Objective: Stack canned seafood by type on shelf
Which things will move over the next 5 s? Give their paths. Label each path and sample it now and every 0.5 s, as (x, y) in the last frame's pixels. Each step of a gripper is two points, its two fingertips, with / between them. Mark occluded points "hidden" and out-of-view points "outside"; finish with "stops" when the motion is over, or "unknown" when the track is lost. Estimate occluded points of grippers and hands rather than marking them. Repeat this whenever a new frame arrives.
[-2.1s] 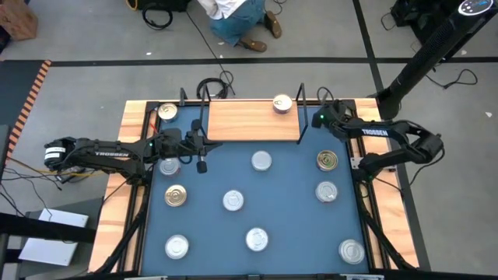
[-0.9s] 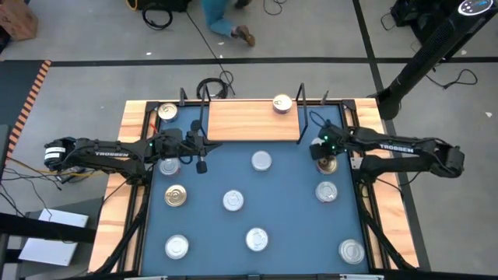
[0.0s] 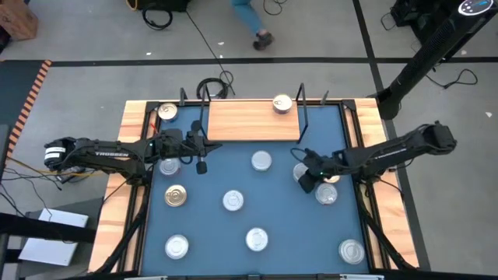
silver can with blue label: (303, 173) (302, 173) (298, 175) (286, 177) (285, 178) (283, 177) hidden hidden (269, 205) (269, 205) (271, 199)
robot's left gripper: (222, 145)/(222, 145) (223, 148)/(223, 149) (224, 153)/(224, 153) (229, 161)/(229, 161) (233, 164)/(233, 164) stops
robot's right gripper: (301, 178)/(302, 178) (305, 173)/(308, 170) (311, 174)/(311, 174) (296, 194)/(296, 194) (292, 191)/(292, 186) (286, 191)/(285, 188) (281, 190)/(281, 190) (273, 195)/(273, 194) (273, 194)/(273, 193) (273, 198)/(273, 196) (275, 192)/(276, 192)

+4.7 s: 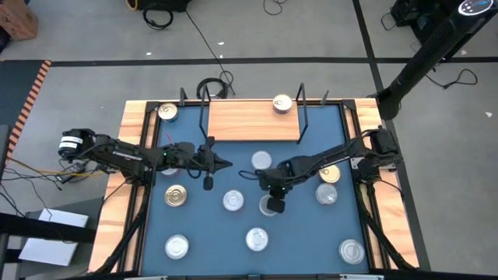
silver can with blue label: (269, 205) (272, 194) (270, 200) (270, 201) (271, 196) (273, 190) stops
robot's right gripper: (273, 195)/(273, 195) (277, 190)/(278, 190) (281, 191)/(281, 189) (276, 193)/(276, 190) (272, 197)/(272, 197) (277, 183)/(277, 183) (279, 184)/(279, 180) (282, 200)/(281, 195) (281, 197)/(280, 194) (280, 196)/(280, 196) (277, 194)/(277, 194)

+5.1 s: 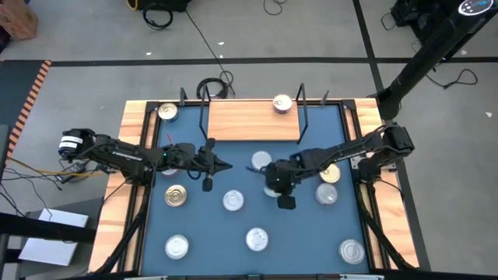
robot's right gripper: (276, 193)/(276, 193) (273, 185)/(273, 185) (277, 181)/(277, 180) (279, 183)/(281, 177) (274, 196)/(279, 183) (272, 195)/(278, 181) (274, 196)/(279, 182) (276, 196)/(278, 188) (272, 175)/(272, 168) (254, 132)/(253, 125) (252, 117)/(251, 111)

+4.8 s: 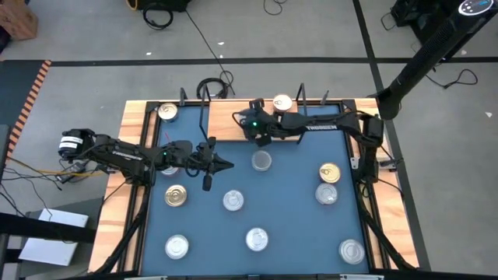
robot's left gripper: (234, 166)/(234, 166) (234, 166)/(234, 166) (234, 166)/(234, 166) (234, 166)/(234, 166) (234, 165)/(234, 165) (232, 164)/(232, 164) (219, 172)/(219, 172) (214, 188)/(214, 188) (202, 182)/(202, 182) (193, 171)/(195, 173) (188, 166)/(190, 169)
robot's right gripper: (252, 121)/(251, 115) (251, 116)/(250, 110) (250, 119)/(249, 107) (254, 115)/(254, 107) (251, 127)/(251, 126) (255, 138)/(255, 138) (262, 155)/(262, 155) (263, 163)/(263, 163) stops

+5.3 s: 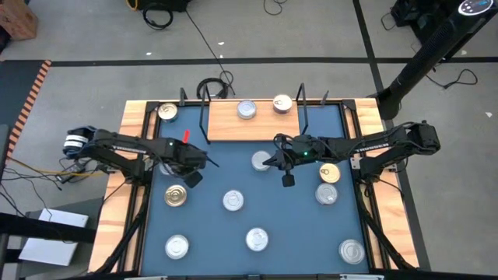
silver can with red label: (169, 166) (169, 166) (169, 166) (172, 166) hidden hidden hidden (202, 190) (214, 195) (226, 200) (236, 203)
silver pull-tab can: (233, 201) (233, 201) (233, 201) (233, 201) (233, 201) (233, 201) (233, 201) (234, 202) (239, 208) (244, 214) (248, 220)
robot's left gripper: (184, 168)/(187, 172) (179, 167)/(183, 171) (177, 167)/(180, 171) (180, 171)/(181, 173) (188, 173)/(188, 173) (212, 177)/(212, 177) (199, 172)/(200, 176) (195, 173)/(196, 176) (209, 181)/(209, 181) (226, 196)/(226, 196) (232, 195)/(232, 195)

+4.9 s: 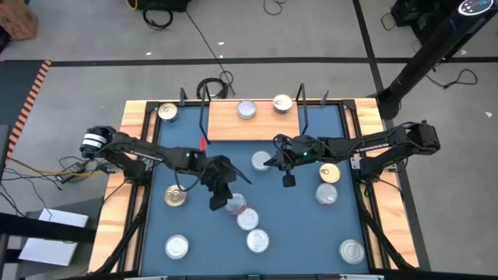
robot's left gripper: (232, 197)/(232, 197) (228, 197)/(227, 199) (225, 201)/(223, 206) (226, 203)/(225, 205) (228, 203)/(228, 203) (233, 199)/(233, 199) (230, 190)/(229, 192) (228, 186)/(228, 188) stops

